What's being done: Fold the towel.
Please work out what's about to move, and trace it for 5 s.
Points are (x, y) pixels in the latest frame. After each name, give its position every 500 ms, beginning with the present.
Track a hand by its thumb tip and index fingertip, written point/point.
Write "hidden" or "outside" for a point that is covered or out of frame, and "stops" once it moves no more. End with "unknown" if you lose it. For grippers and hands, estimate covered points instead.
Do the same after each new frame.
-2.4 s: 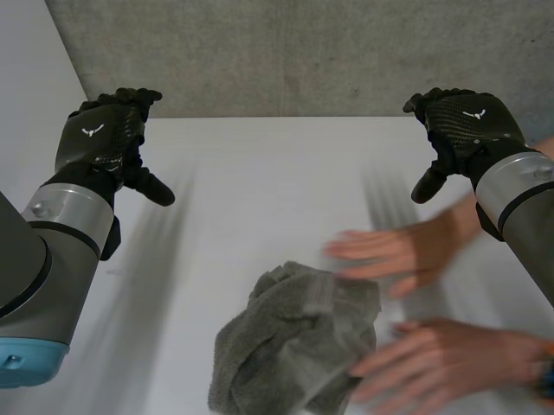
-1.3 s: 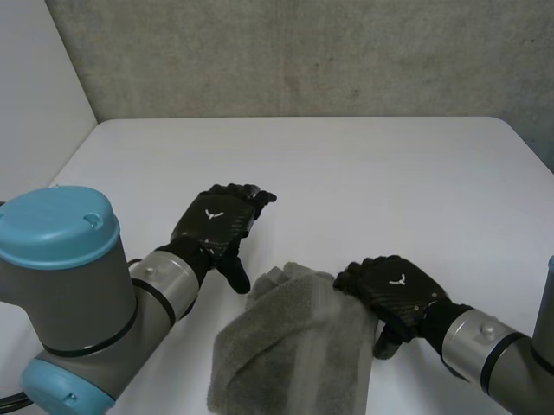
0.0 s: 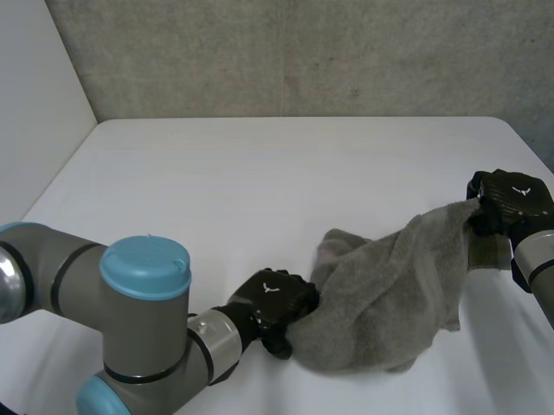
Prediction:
grey towel: (394, 294) (335, 256) (313, 260) (312, 277) (312, 277) (314, 276) (328, 275) (341, 273) (356, 263) (361, 232) (325, 140)
left robot hand: (285, 354)/(315, 298) (232, 254)/(257, 205) (226, 241)/(245, 203) (239, 260)/(257, 189) (218, 272)/(234, 187) (227, 283)/(241, 201) (250, 285)/(265, 208) (273, 286)/(288, 214) (279, 264)/(290, 208) (263, 214)/(269, 179) (209, 116)/(213, 90)
right robot hand: (473, 225)/(470, 199) (484, 172)/(475, 143) (446, 170)/(440, 149) (421, 204)/(407, 139) (414, 292)/(386, 235) (400, 292)/(382, 262) (407, 250)/(391, 221) (413, 209)/(400, 181) (424, 166)/(411, 135) (435, 120)/(421, 86) (433, 64)/(425, 43)

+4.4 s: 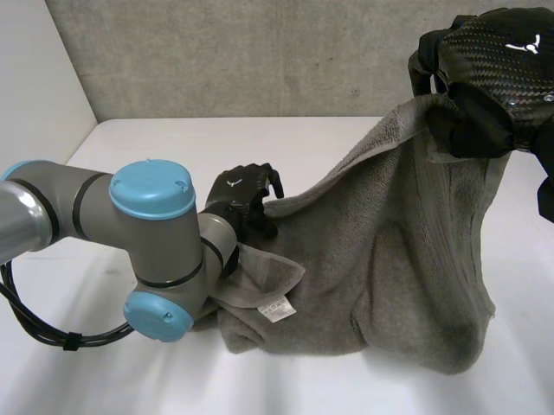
grey towel: (368, 251) (332, 158) (297, 66) (290, 133) (292, 218) (299, 220) (299, 214) (292, 217) (300, 223) (320, 219) (332, 222)
left robot hand: (274, 233)/(280, 196) (220, 135)/(225, 108) (166, 37)/(169, 19) (183, 134)/(189, 113) (212, 246)/(224, 219) (224, 230)/(238, 201) (211, 220)/(222, 192) (210, 242)/(221, 219) (235, 275)/(242, 236) (248, 294)/(257, 250) (232, 319)/(241, 293)
right robot hand: (435, 131)/(421, 95) (433, 75)/(424, 52) (431, 18)/(428, 9) (425, 140)/(411, 111) (401, 275)/(375, 220) (312, 292)/(292, 217) (369, 247)/(371, 201) (424, 225)/(423, 203) (476, 195)/(472, 178) (525, 152)/(520, 132) (540, 145)/(537, 126)

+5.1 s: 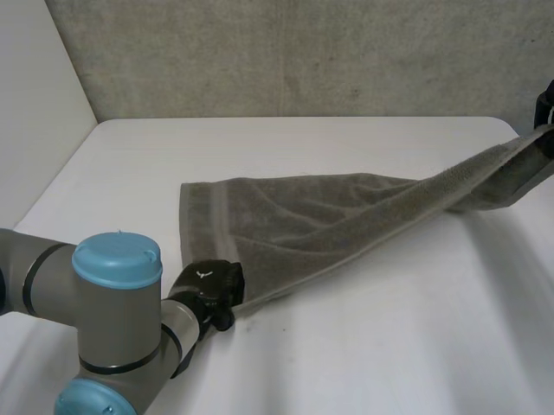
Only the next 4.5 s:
grey towel: (333, 223) (333, 223) (330, 247) (328, 243) (325, 241) stops
left robot hand: (228, 324)/(236, 303) (122, 267)/(135, 244) (147, 249)/(161, 228) (189, 213)/(197, 195) (188, 216)/(194, 180) (178, 231)/(181, 172) (167, 246)/(169, 163) stops
right robot hand: (542, 146)/(538, 127) (544, 191)/(536, 172) (520, 227)/(501, 200) (475, 211)/(459, 183) (478, 225)/(462, 193) (495, 250)/(477, 213) (512, 274)/(491, 232) (519, 276)/(504, 242) (507, 269)/(487, 242) (508, 260)/(494, 239)

